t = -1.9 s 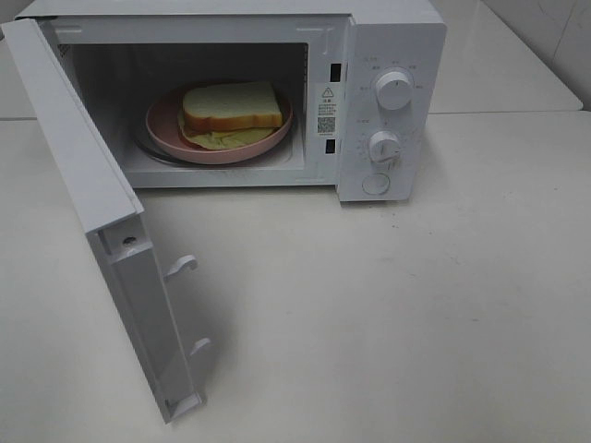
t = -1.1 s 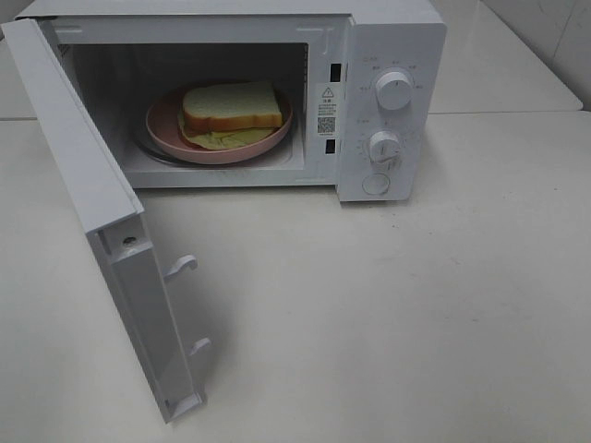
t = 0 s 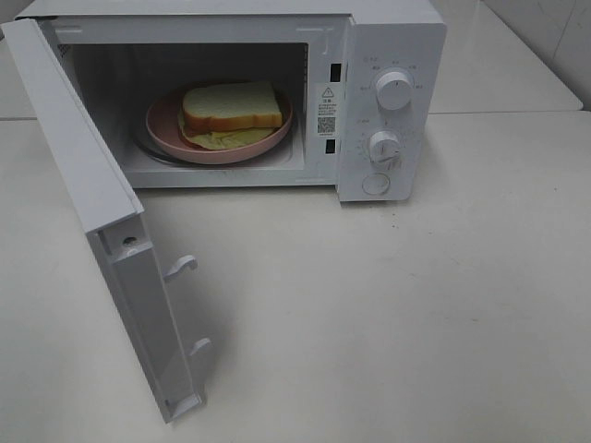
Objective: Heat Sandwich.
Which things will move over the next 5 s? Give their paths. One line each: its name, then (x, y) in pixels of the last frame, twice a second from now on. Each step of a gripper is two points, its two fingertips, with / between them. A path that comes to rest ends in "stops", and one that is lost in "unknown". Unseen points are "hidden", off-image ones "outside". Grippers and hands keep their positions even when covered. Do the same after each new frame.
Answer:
white microwave door: (100, 209) (100, 209) (100, 209) (100, 209) (100, 209) (100, 209) (114, 201) (132, 191) (157, 168) (182, 146) (188, 128)
left gripper: outside outside outside outside outside outside outside (81, 164)/(89, 169) (145, 144)/(152, 148) (208, 125)/(216, 127) (243, 86)/(252, 89)

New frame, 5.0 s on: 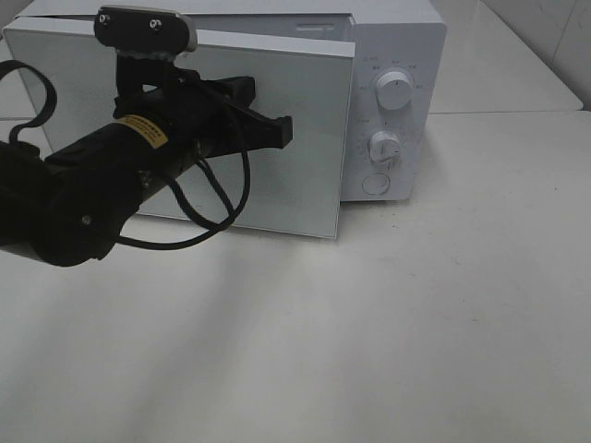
white microwave door: (188, 128) (190, 117) stops
left gripper: (243, 86)/(252, 89) (274, 71)/(284, 73) (291, 68)/(300, 70) (308, 65)/(317, 67) (304, 83)/(313, 85) (301, 121)/(309, 124) (328, 206)/(337, 214) (195, 221)/(204, 225) (51, 200)/(56, 204) outside outside

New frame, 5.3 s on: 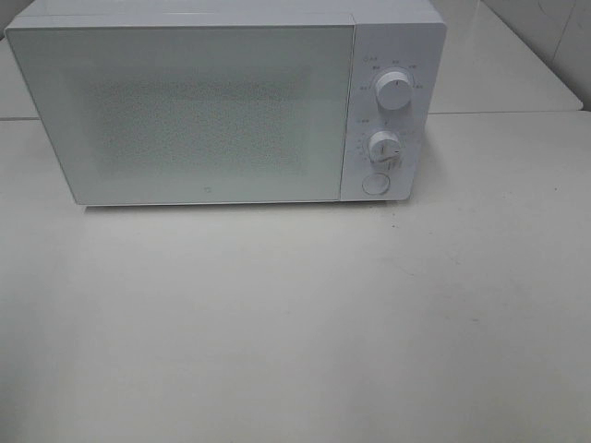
right gripper: outside outside outside outside outside outside outside outside outside (565, 89)/(570, 83) (513, 82)/(520, 78)

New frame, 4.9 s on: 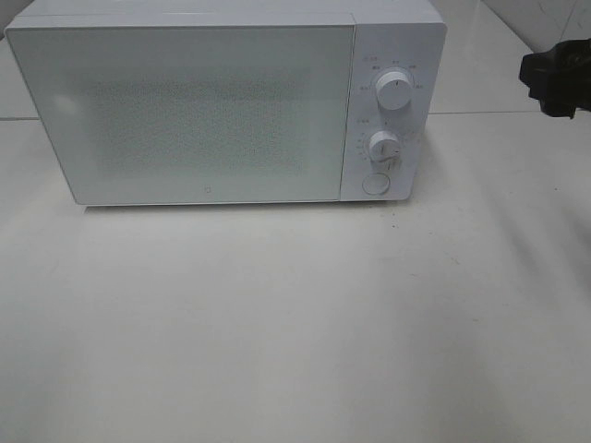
right gripper: (523, 71)/(529, 66) (474, 126)/(481, 123) (429, 146)/(437, 143) (404, 173)/(413, 171) (403, 179)/(411, 177) (381, 161)/(399, 160) (362, 147)/(404, 146) (355, 147)/(408, 147) (362, 149)/(402, 149) (368, 147)/(399, 150) (369, 144)/(398, 153)

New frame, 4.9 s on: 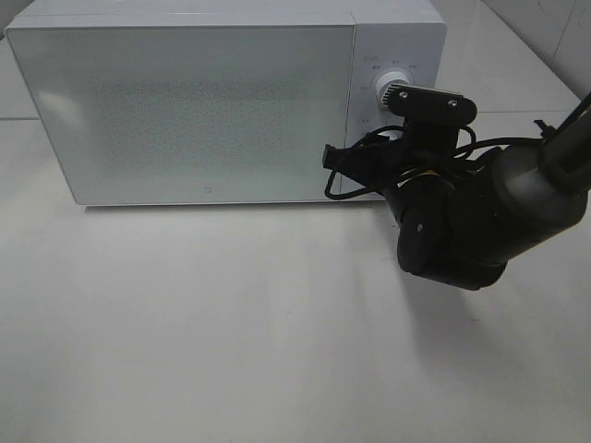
right gripper: (368, 145)/(399, 151) (372, 138)/(396, 158) (378, 135)/(392, 161) (383, 133)/(386, 162) (384, 133)/(385, 162) (387, 133)/(382, 162) (387, 129)/(378, 172) (384, 123)/(375, 187) (381, 117)/(371, 202) (373, 142)/(379, 217) (338, 199)/(354, 224)

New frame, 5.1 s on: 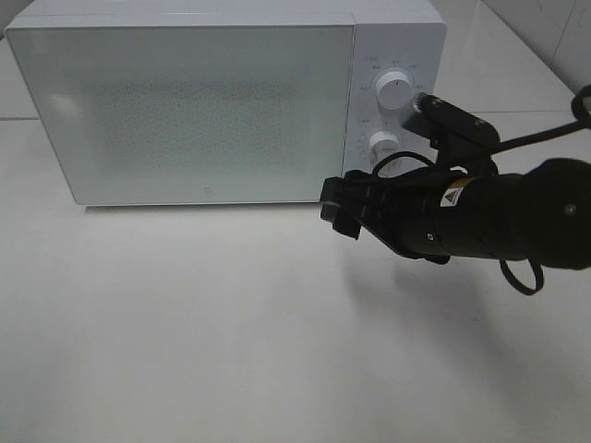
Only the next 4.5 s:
right gripper: (330, 211)/(347, 225) (337, 304)/(370, 306) (385, 340)/(419, 333) (450, 269)/(463, 279) (567, 258)/(578, 280) outside outside outside outside outside

